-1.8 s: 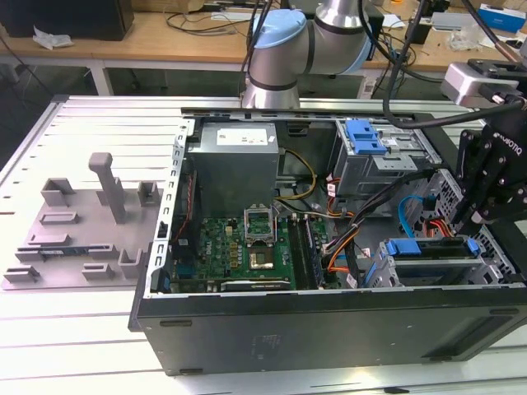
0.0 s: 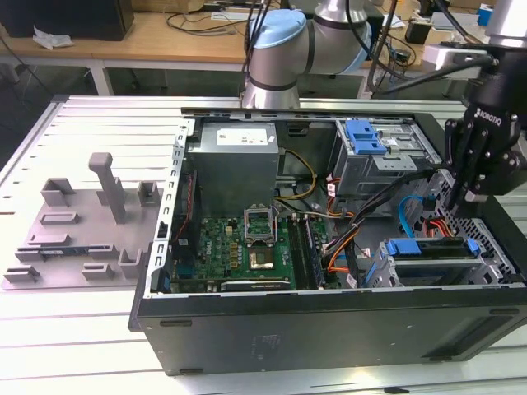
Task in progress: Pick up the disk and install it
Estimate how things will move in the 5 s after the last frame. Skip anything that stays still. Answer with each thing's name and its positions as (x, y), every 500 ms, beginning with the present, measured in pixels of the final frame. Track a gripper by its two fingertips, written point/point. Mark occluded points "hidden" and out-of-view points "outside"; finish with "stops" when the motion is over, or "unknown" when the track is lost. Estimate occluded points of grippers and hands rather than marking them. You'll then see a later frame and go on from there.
gripper: (456, 209)/(462, 216) (451, 199)/(457, 204) (445, 192)/(451, 197) (439, 191)/(445, 196) (442, 191)/(448, 196) (445, 191)/(450, 196) (440, 190)/(449, 197) (437, 190)/(446, 198) (436, 191)/(445, 198) (432, 193)/(440, 201) (429, 195)/(437, 203)

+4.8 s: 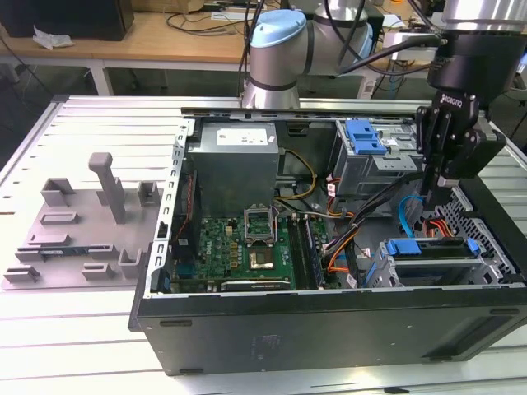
gripper: (429, 194)/(437, 203) (428, 196)/(437, 204) (427, 196)/(436, 204) (426, 196)/(435, 204) (428, 199)/(431, 203) (428, 201)/(430, 203) (429, 204)/(432, 206) (430, 205)/(432, 208) (431, 208)/(434, 211) (434, 212)/(436, 215) (436, 215)/(438, 218)

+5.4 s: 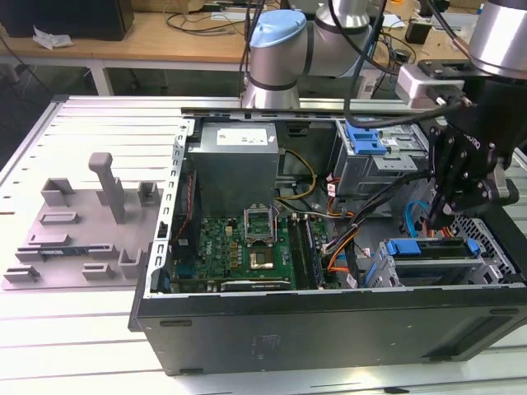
gripper: (438, 217)/(440, 221) (438, 223)/(440, 227) (438, 226)/(440, 230) (438, 227)/(441, 232) (438, 227)/(441, 232) (438, 228)/(441, 232) (438, 228)/(441, 232) (439, 228)/(441, 233) stops

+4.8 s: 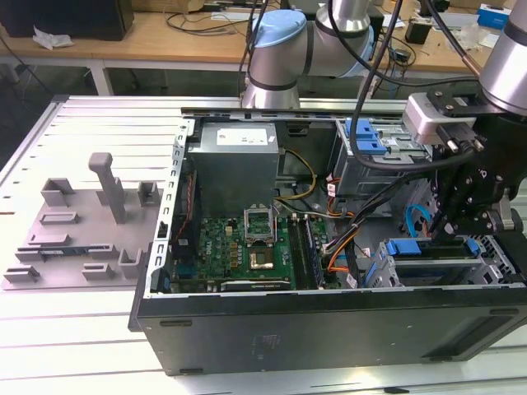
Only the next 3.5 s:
gripper: (438, 232)/(441, 237) (439, 233)/(441, 237) (438, 234)/(441, 238) (437, 236)/(439, 240) (436, 238)/(438, 242) (434, 235)/(439, 245) (443, 223)/(448, 233) (450, 213)/(456, 223)

